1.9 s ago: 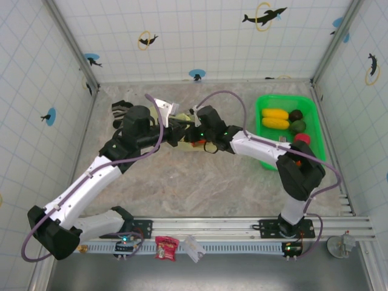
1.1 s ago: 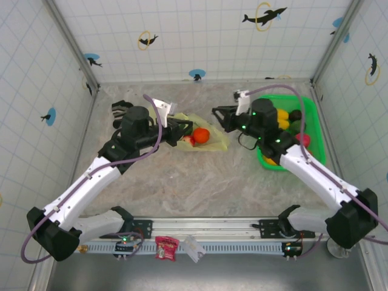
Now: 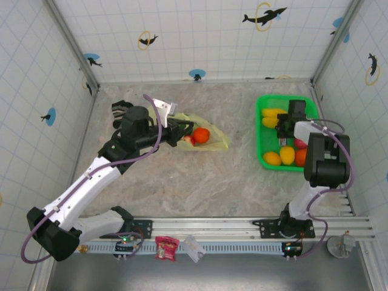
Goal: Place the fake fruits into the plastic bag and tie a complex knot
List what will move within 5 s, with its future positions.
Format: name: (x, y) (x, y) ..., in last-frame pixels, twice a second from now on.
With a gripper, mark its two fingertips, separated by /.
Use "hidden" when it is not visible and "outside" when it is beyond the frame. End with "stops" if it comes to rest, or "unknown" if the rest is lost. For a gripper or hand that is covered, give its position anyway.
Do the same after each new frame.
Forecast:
long yellow mango: (275, 122) (263, 112) (250, 102) (233, 103) (208, 120) hidden hidden hidden hidden hidden hidden
robot's right gripper: (280, 119)/(279, 131) (277, 119)/(276, 127) (278, 100)/(279, 107) (212, 105)/(217, 105) (196, 126)/(202, 123) (182, 134)/(189, 128) (175, 133)/(186, 122) (187, 129)/(191, 125) (209, 127)/(212, 125) (251, 105)/(257, 106) (282, 132)/(293, 143)

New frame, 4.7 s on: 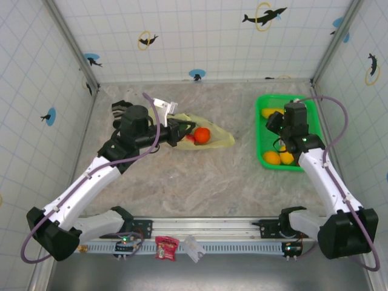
yellow lemon: (287, 155) (286, 155) (285, 155) (284, 152) (273, 123) (242, 120) (207, 125) (190, 130) (185, 134) (180, 138) hidden
robot's right gripper: (269, 116)/(279, 122) (282, 136)/(296, 149) (279, 144)/(292, 159) (280, 145)/(289, 157) (272, 116)/(282, 128) (214, 117)/(224, 115) (190, 135)/(200, 129) (163, 134)/(177, 128) (170, 135)/(187, 129) (192, 129)/(193, 129) (218, 110)/(219, 110)

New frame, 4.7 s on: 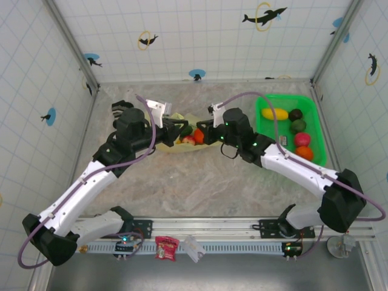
yellow plastic bag: (185, 132) (186, 132) (187, 132) (187, 133) (187, 134) (187, 134) (187, 135) (186, 135) (185, 136) (183, 139) (179, 144)
round orange: (304, 154) (304, 155) (304, 156) (303, 156) hidden hidden (259, 103) (226, 116) (195, 137) (187, 139) hidden
red apple: (302, 140) hidden hidden hidden hidden (287, 132) hidden hidden (287, 133) stops
robot's left gripper: (187, 123)/(187, 123) (188, 124)/(188, 124) (191, 127)/(191, 127) (194, 130)/(194, 130) (193, 133)/(193, 133) (192, 132)/(192, 132) (193, 132)/(193, 132) (191, 127)/(191, 127) (189, 127)/(189, 127) (184, 134)/(184, 134) (171, 150)/(171, 150)
robot's right gripper: (197, 124)/(198, 124) (249, 103)/(255, 103) (284, 123)/(305, 133) (294, 145)/(312, 155) (287, 146)/(304, 154) (287, 145)/(300, 150) (277, 110)/(291, 115) (205, 117)/(216, 113) (191, 145)/(201, 140) (164, 143)/(174, 138) (164, 151)/(179, 143)

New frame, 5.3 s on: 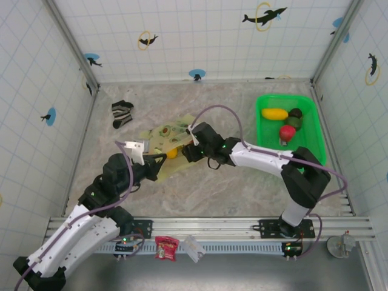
yellow plastic bag: (176, 146) (179, 145) (182, 145) (185, 144) (185, 143) (186, 142) stops
green plastic basket: (290, 132) (290, 132) (290, 132) (290, 132) (291, 133) (291, 133) (291, 133) (290, 122) (286, 101) (285, 96) (285, 96)
long yellow mango: (275, 113) (275, 113) (275, 113) (275, 113) (276, 114) (276, 115) (276, 115) (274, 106) (272, 87) (271, 81) (271, 81)
red apple: (287, 133) (287, 133) (287, 133) (287, 133) (287, 133) (287, 133) (287, 133) (286, 126) (284, 103) (283, 97) (283, 96)
small orange-yellow mango: hidden hidden hidden (272, 158) (272, 158) (272, 158) (272, 158) (274, 146) (273, 122) (271, 116) (271, 116)
round green fruit: (294, 123) (294, 123) (294, 123) (294, 123) (295, 124) (295, 124) (295, 124) (293, 116) (290, 94) (289, 89) (289, 89)
dark purple fruit: (295, 114) (295, 114) (295, 114) (295, 114) (296, 115) (296, 115) (296, 115) (295, 107) (291, 87) (290, 81) (290, 81)
robot's left gripper: (165, 155)/(165, 155) (168, 160)/(168, 160) (170, 150)/(170, 150) (171, 147)/(171, 147) (171, 145)/(171, 145) (171, 142)/(171, 142) (177, 137)/(177, 137) (175, 137)/(175, 137) stops
robot's right gripper: (183, 151)/(196, 145) (187, 151)/(195, 144) (253, 118)/(261, 118) (309, 167)/(310, 167) (296, 153)/(296, 153) (291, 144)/(291, 144) (296, 170)/(296, 170) (295, 168)/(296, 169) (290, 132)/(292, 134) (251, 126)/(259, 129) (222, 163)/(223, 152)

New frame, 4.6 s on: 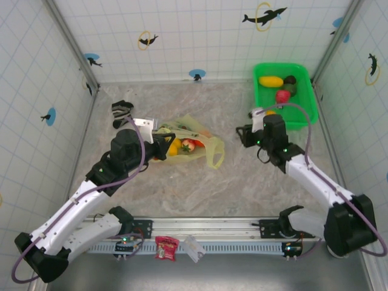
yellow plastic bag: (186, 140) (185, 140) (184, 139) (183, 139) (198, 132) (207, 121) (211, 119) (210, 127) (210, 132) (212, 132) (214, 132)
long yellow mango: (175, 142) (175, 141) (174, 141) (174, 141) (209, 155) (214, 143) (215, 139) (214, 150) (217, 156) (219, 155) (221, 154)
yellow lemon: (171, 149) (171, 148) (171, 147) (170, 146) (200, 159) (205, 144) (205, 140) (203, 151) (206, 158) (208, 158) (210, 158)
round orange: (156, 153) (156, 153) (155, 152) (155, 151) (186, 163) (190, 146) (190, 140) (187, 152) (190, 160) (192, 161) (194, 162)
round orange: (201, 139) (201, 139) (201, 139) (201, 139) (230, 139) (235, 132) (238, 132) (237, 143) (240, 146) (241, 145) (243, 144)
red strawberry-like fruit: (188, 145) (188, 145) (188, 145) (189, 144) (216, 145) (221, 134) (222, 132) (222, 143) (224, 147) (226, 146) (228, 144)
robot's left gripper: (174, 135)/(174, 135) (173, 135)/(173, 135) (173, 135)/(173, 135) (172, 133)/(172, 133) (171, 95)/(171, 95) (176, 82)/(176, 82) (177, 93)/(177, 93) (181, 88)/(182, 88) (184, 96)/(184, 96) (191, 99)/(193, 102) (189, 102)/(189, 102)
robot's right gripper: (237, 129)/(245, 127) (223, 165)/(224, 154) (217, 170)/(217, 160) (214, 156)/(215, 156) (227, 81)/(227, 81) (252, 74)/(253, 73) (255, 86)/(255, 86) (257, 78)/(257, 78) stops

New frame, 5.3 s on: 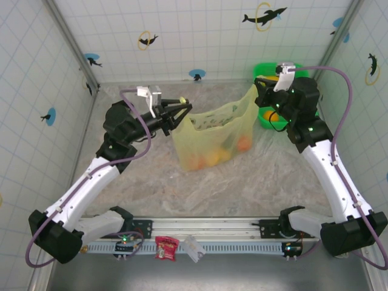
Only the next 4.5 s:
robot's left gripper: (188, 102)/(191, 106) (180, 110)/(186, 118) (170, 110)/(186, 122) (179, 104)/(194, 117) (190, 100)/(196, 106) (193, 105)/(193, 105) (196, 108)/(196, 108) (194, 108)/(194, 109) (190, 111)/(196, 120) (193, 108)/(201, 120)
robot's right gripper: (256, 80)/(256, 80) (256, 80)/(256, 80) (255, 80)/(256, 80) (256, 80)/(256, 80) (255, 80)/(255, 80) (242, 82)/(252, 79) (181, 95)/(190, 87) (185, 95)/(185, 95) (190, 89)/(190, 89) (190, 92)/(190, 91)

